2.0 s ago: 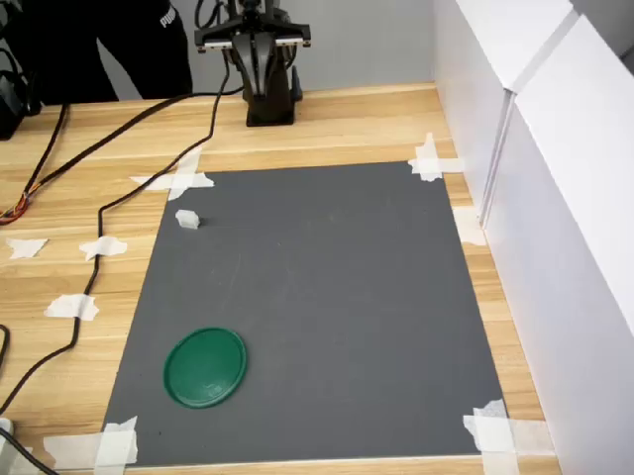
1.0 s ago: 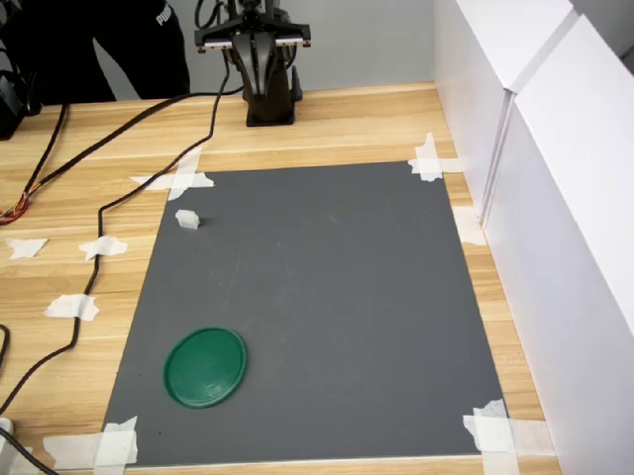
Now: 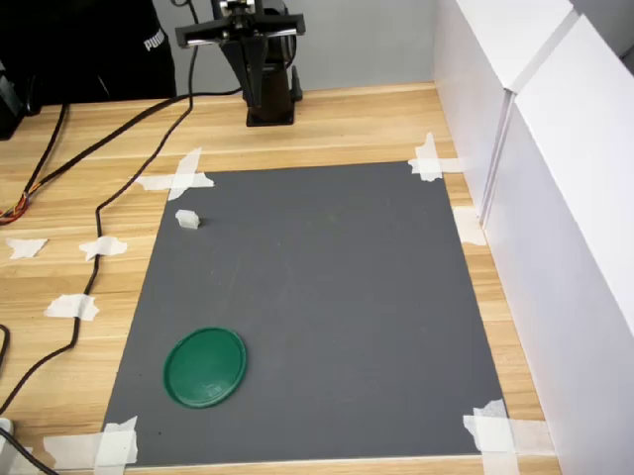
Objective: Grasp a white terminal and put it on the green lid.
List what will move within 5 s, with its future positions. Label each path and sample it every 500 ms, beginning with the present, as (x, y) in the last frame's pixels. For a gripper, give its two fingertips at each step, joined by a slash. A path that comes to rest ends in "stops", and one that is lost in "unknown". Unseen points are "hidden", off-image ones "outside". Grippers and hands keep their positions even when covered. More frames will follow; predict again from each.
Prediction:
white terminal: (187, 219) (187, 219) (187, 219) (187, 219) (187, 219) (187, 219) (187, 219) (187, 219) (187, 219) (189, 215) (155, 201)
gripper: (254, 109)/(254, 109) (220, 107)/(215, 107) (219, 112)/(168, 116) (185, 125)/(129, 129) (183, 160)/(128, 164) (202, 188)/(153, 193) (205, 208)/(158, 213) (215, 216)/(169, 221) (216, 219)/(174, 224) (205, 215)/(182, 218) (174, 203)/(143, 212)

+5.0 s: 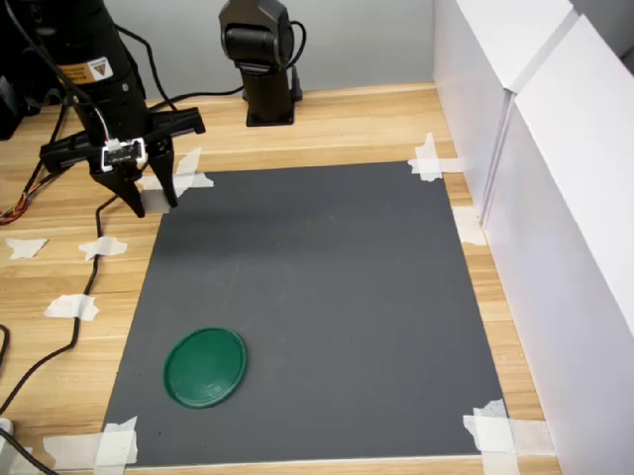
white terminal: (155, 201) (147, 277) (186, 328) (201, 343) (206, 351) stops
gripper: (174, 203)/(143, 212) (166, 275)/(130, 289) (200, 328)/(169, 344) (209, 335)/(182, 354) (224, 334)/(181, 365) (198, 280)/(137, 301) (179, 147)/(178, 147) (195, 76)/(195, 76) (245, 103)/(245, 103) (254, 106)/(254, 106) (254, 95)/(254, 95)

